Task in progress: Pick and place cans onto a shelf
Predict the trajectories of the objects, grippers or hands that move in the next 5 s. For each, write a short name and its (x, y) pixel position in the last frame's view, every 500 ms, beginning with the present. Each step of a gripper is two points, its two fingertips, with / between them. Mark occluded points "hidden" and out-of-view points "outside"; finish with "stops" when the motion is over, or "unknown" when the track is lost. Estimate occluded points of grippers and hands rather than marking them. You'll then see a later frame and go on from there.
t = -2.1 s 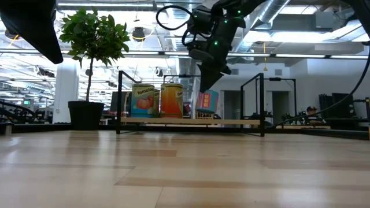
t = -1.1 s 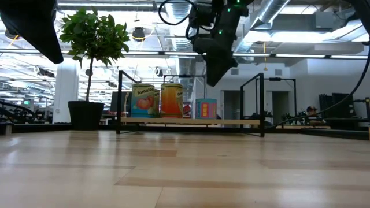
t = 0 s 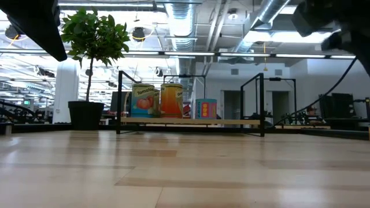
short yellow can with red spots: hidden hidden hidden hidden (223, 72) (235, 99) (233, 109) (232, 112) stops
robot's left gripper: (64, 60)/(64, 60) (63, 59)/(63, 59) (65, 58)/(65, 58) (72, 56)/(72, 56) (73, 55)/(73, 55) (76, 54)/(76, 54) stops
robot's right gripper: outside outside outside/(366, 144) (262, 127)/(262, 127) (225, 65)/(225, 65) (237, 93)/(237, 93) (233, 104)/(233, 104) (232, 103)/(232, 102) (230, 102)/(230, 101) (228, 95)/(229, 95) (230, 91)/(228, 91)

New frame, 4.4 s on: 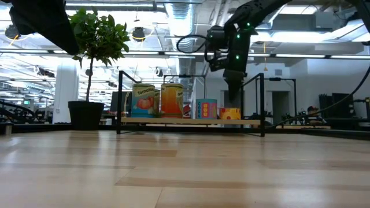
robot's right gripper: (230, 100)/(231, 99) (228, 87)/(227, 88) (228, 104)/(226, 103) (229, 106)/(227, 105) (238, 106)/(237, 106) (236, 106)/(235, 106) (239, 106)/(238, 105) (235, 106)/(233, 105) (234, 106)/(233, 105) stops

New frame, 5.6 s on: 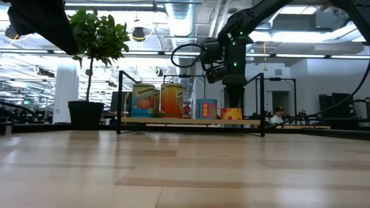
robot's left gripper: (75, 53)/(75, 53) (75, 53)/(75, 53) (74, 53)/(74, 53) (75, 53)/(75, 53) (33, 59)/(33, 59) (5, 56)/(5, 56) outside (92, 5)/(92, 5) (104, 49)/(104, 49) (91, 49)/(91, 49) (88, 50)/(88, 50)
robot's right gripper: (237, 112)/(237, 111) (239, 112)/(239, 112) (237, 103)/(237, 102) (238, 75)/(238, 75) (240, 57)/(239, 59) outside outside (310, 11)/(302, 19) (306, 44)/(299, 50) (312, 50)/(306, 56) (304, 55)/(300, 59)

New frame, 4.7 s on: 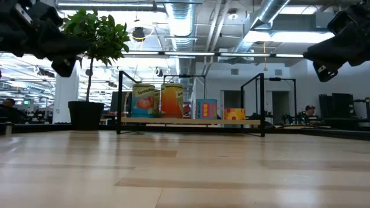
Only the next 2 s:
robot's left gripper: (87, 45)/(87, 45) (81, 47)/(81, 47) (76, 44)/(76, 44) stops
robot's right gripper: (311, 50)/(305, 56) (304, 55)/(300, 60) stops

